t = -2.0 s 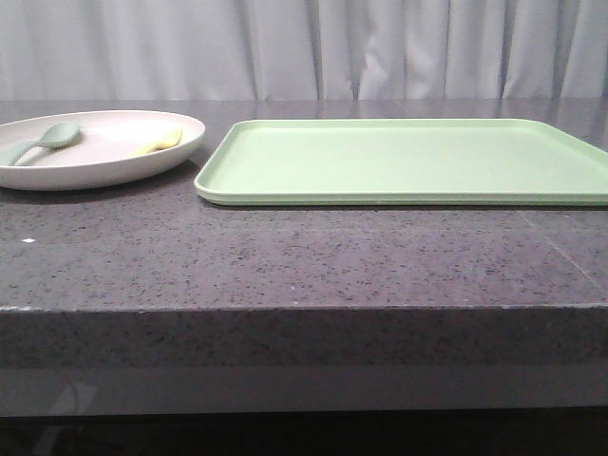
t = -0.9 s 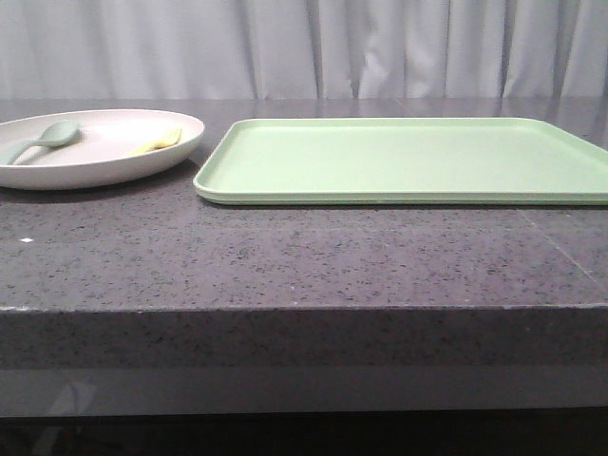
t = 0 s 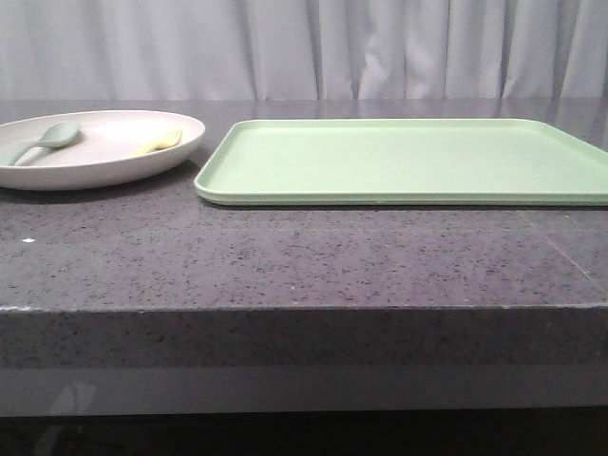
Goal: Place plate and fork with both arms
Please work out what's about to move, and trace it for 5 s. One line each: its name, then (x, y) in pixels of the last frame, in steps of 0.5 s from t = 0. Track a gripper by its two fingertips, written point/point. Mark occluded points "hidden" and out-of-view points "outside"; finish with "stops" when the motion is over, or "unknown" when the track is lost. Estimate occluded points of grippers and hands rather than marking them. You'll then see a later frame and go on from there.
pale pink plate: (91, 150) (91, 150) (91, 150) (91, 150) (91, 150) (91, 150) (91, 150) (91, 150) (94, 145) (179, 95) (286, 58)
yellow fork: (152, 146) (152, 146) (152, 146) (152, 146) (152, 146) (152, 146) (152, 146) (152, 146) (155, 141) (242, 92) (348, 57)
grey-green spoon: (38, 143) (38, 143) (38, 143) (38, 143) (38, 143) (38, 143) (38, 143) (38, 143) (40, 139) (127, 89) (232, 52)
robot's left gripper: outside outside outside outside outside outside outside outside outside (19, 114)/(22, 112) (179, 50)/(182, 48)

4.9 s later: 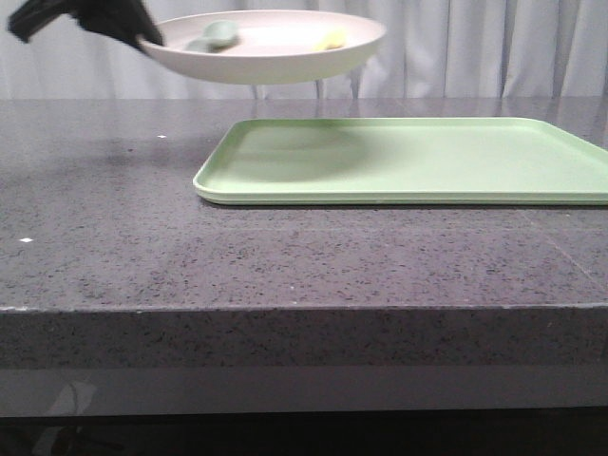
pale pink plate: (262, 47) (375, 102) (396, 137) (395, 143) stops
yellow fork: (327, 45) (426, 103) (444, 138) (443, 144) stops
grey-green spoon: (211, 40) (311, 96) (331, 129) (331, 136) stops
robot's left gripper: (141, 56)/(144, 54) (275, 106)/(278, 104) (290, 152)/(293, 150) (275, 152)/(302, 138) outside outside outside stops
robot's right gripper: outside outside outside outside outside outside outside outside outside (478, 46)/(533, 47) (447, 99)/(500, 101)

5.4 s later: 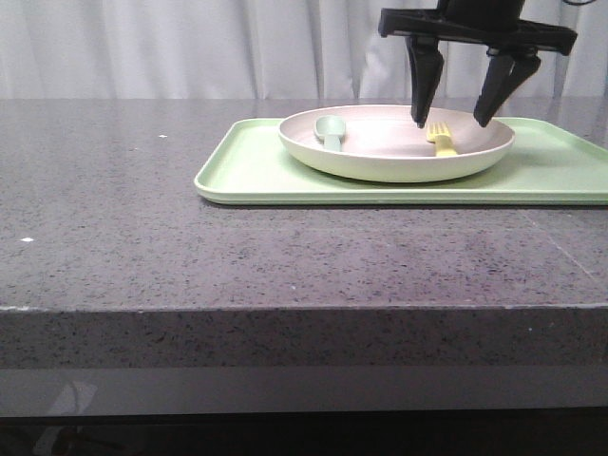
yellow fork: (443, 144) (443, 144) (443, 144) (443, 144) (442, 145) (442, 145) (517, 107) (562, 133) (563, 160) stops
robot's right gripper: (443, 113)/(494, 118) (437, 124)/(487, 132) (432, 128)/(481, 136) (433, 136)/(482, 144) (444, 143)/(471, 147) (450, 144)/(466, 147) (522, 70)/(539, 72) (574, 139)/(592, 141) (561, 150)/(591, 153) (562, 46)/(596, 48) outside

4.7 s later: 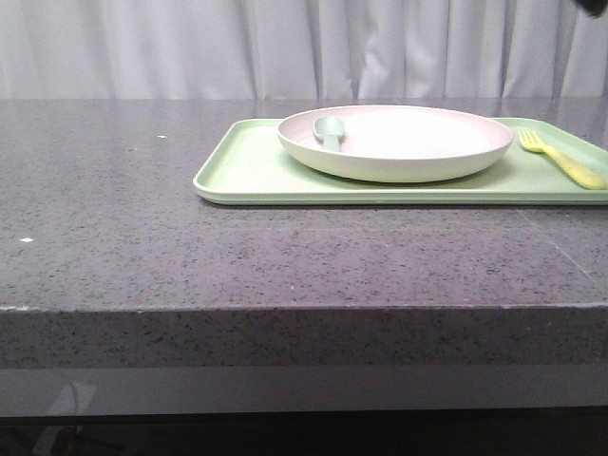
robot's right gripper: (603, 2)/outside outside outside outside outside outside outside outside outside outside outside

